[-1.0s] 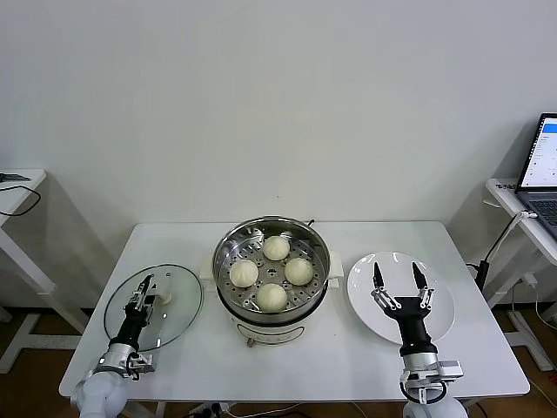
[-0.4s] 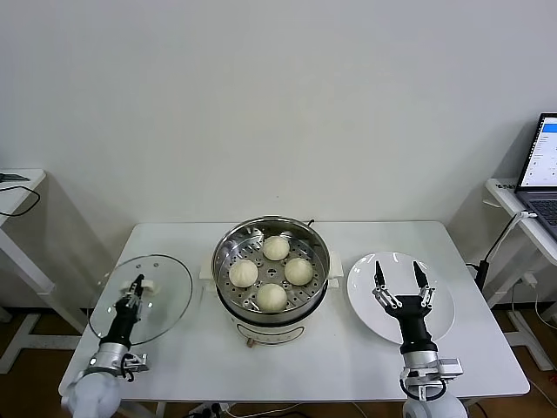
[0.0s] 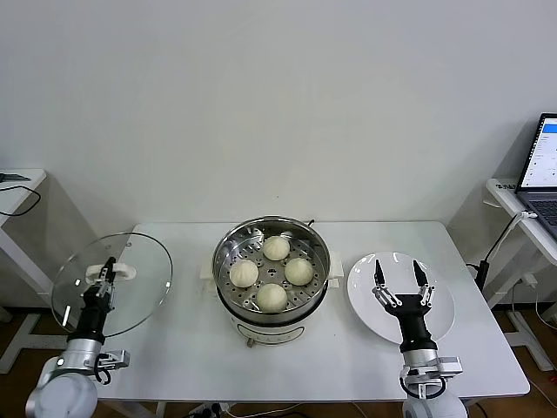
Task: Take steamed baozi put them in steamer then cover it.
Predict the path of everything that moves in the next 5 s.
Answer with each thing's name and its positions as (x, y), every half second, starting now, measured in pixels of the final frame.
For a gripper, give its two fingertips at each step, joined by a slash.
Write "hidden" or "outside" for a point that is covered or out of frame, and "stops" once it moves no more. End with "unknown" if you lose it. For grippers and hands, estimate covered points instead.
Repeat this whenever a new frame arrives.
glass lid with white handle: (112, 284) (142, 267) (203, 259) (245, 253) (265, 255) (270, 259) (271, 262) stops
robot's left gripper: (114, 257)/(116, 259) (136, 233)/(138, 236) (202, 225)/(203, 229) (245, 219)/(246, 222) (266, 221)/(267, 224) (274, 225)/(274, 228) (277, 228)/(277, 232) (277, 230)/(278, 233) (277, 230)/(277, 233) (276, 232)/(277, 235) (276, 230)/(277, 242)
robot's right gripper: (417, 263)/(380, 263) (419, 262)/(382, 262) (422, 265)/(385, 263) (420, 266)/(383, 264) (417, 268)/(381, 266) (416, 269)/(380, 268) (413, 270)/(377, 269) (411, 270)/(376, 269) stops

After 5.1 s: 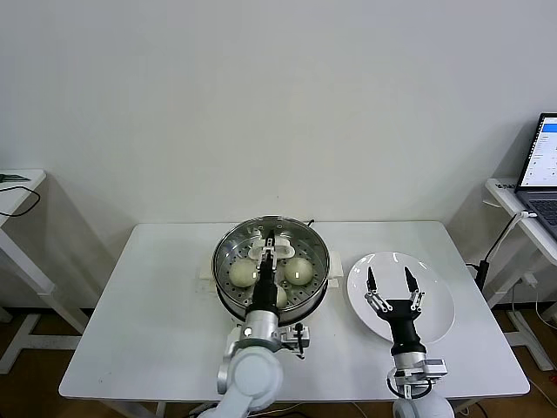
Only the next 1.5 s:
robot's left gripper: (274, 230)/(275, 244) (229, 220)/(243, 243) (157, 236)/(199, 251) (142, 259)/(187, 267)

